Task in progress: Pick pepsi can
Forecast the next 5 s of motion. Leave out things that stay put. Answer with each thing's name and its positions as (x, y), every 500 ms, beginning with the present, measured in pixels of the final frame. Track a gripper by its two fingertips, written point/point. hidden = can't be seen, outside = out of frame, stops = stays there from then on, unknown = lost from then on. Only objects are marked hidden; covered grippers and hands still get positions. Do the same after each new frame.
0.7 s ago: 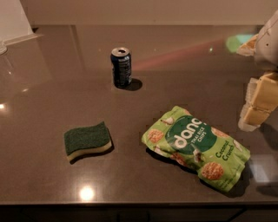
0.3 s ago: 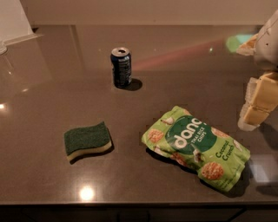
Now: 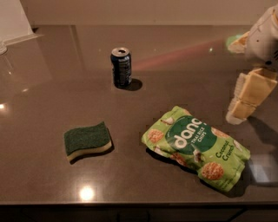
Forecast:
blue Pepsi can: (122, 68) (122, 68) (122, 68) (122, 68) (122, 68) (122, 68) (122, 68) (122, 68) (121, 68) (119, 64) (118, 51)
robot gripper with yellow fingers: (232, 121)/(229, 48) (204, 107)/(207, 44) (179, 96)/(185, 40) (157, 88)/(168, 38) (141, 82)/(155, 39) (128, 79)/(145, 41) (121, 79)/(139, 43) (115, 78)/(133, 46) (113, 74)/(125, 53) (112, 66)/(119, 53) (111, 55)/(117, 42)

